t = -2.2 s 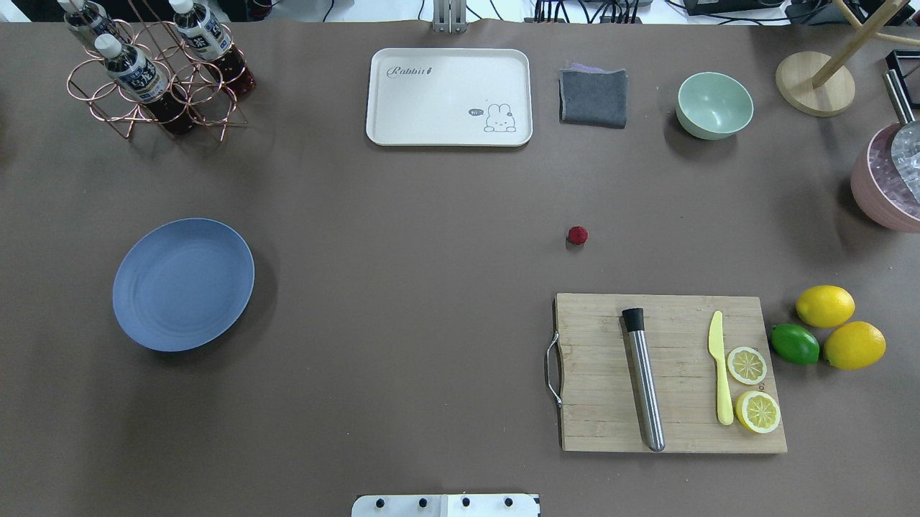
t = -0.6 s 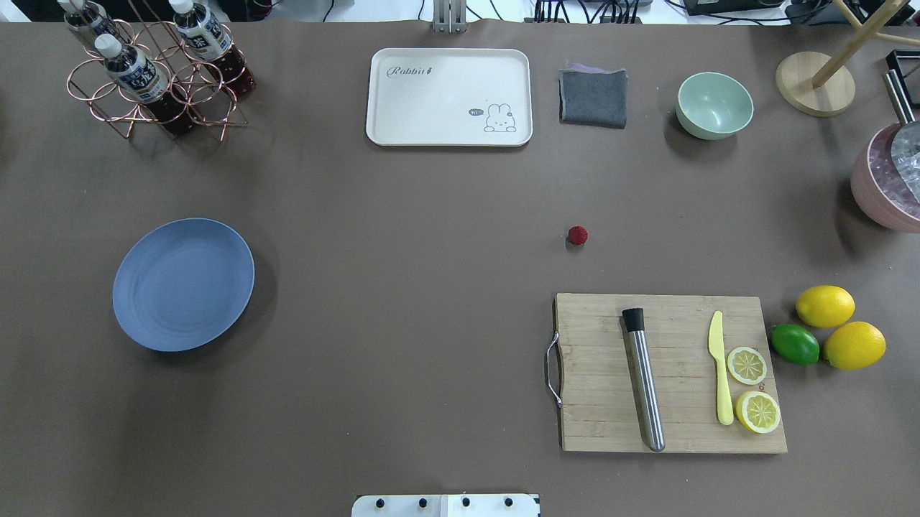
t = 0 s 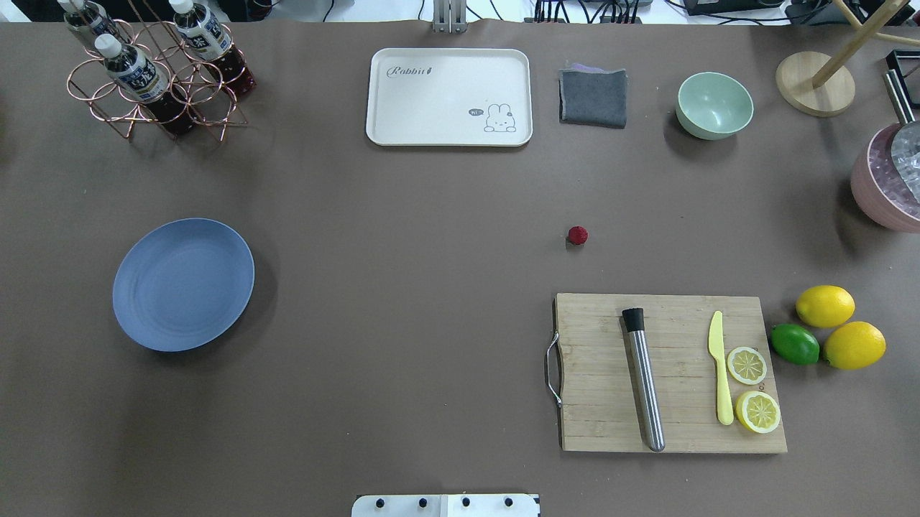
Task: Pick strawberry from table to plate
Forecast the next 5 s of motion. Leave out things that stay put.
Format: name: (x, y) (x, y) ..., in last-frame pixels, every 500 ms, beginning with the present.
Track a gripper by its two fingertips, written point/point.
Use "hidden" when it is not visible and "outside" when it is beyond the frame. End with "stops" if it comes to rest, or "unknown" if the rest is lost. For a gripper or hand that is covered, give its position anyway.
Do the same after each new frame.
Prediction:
robot's left gripper: outside outside outside outside outside outside outside outside (11, 185)/(56, 192) (78, 226)/(118, 231) (117, 257)/(147, 261)
robot's right gripper: outside outside outside outside outside outside outside outside (821, 140)/(880, 142) (747, 164)/(803, 169) (738, 172)/(793, 175)

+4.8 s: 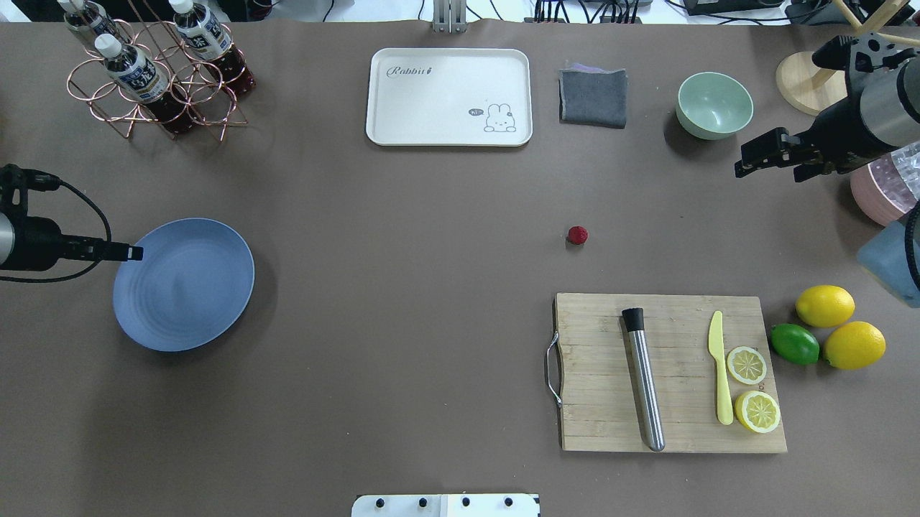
blue plate: (184, 284) (188, 286) (244, 262) (305, 236) (437, 268) (465, 296) stops
robot's left gripper: (107, 249)/(141, 253) (131, 265)/(145, 267) (144, 265)/(145, 265) (233, 232)/(235, 232) (375, 273)/(377, 273) (397, 293)/(399, 293) (364, 263)/(398, 257) (314, 213)/(363, 204) (250, 172)/(300, 178) (223, 151)/(274, 159) (215, 150)/(266, 156)
robot's right gripper: (739, 171)/(794, 175) (735, 168)/(791, 172) (733, 166)/(789, 171) (722, 169)/(778, 174) (684, 175)/(739, 180) (645, 196)/(699, 201) (619, 217)/(673, 220) (583, 230)/(635, 232) (568, 228)/(619, 229) (560, 237)/(607, 237) (564, 223)/(581, 223)

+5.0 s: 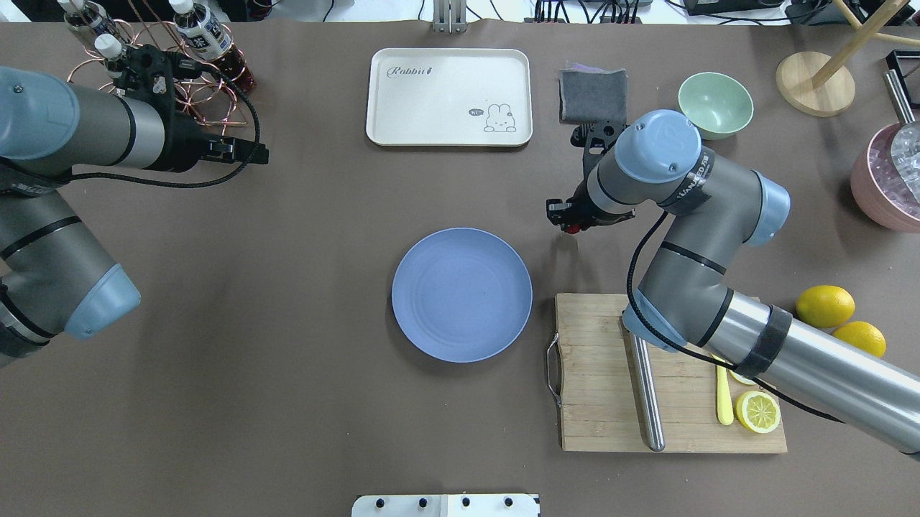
red strawberry: (571, 224) (542, 208) (483, 263) hidden hidden (456, 293) stops
robot's left gripper: (215, 150)/(266, 156) (204, 148)/(256, 154) (154, 152)/(204, 161) (124, 165)/(172, 175) (119, 167)/(167, 176) (97, 165)/(146, 174) outside/(11, 170) outside outside outside outside
robot's right gripper: (565, 226)/(581, 226) (536, 200)/(554, 201) (475, 264)/(493, 264) (457, 292)/(474, 291) (446, 292)/(481, 290) (460, 258)/(519, 258) (654, 196)/(717, 188) (903, 154)/outside outside outside outside

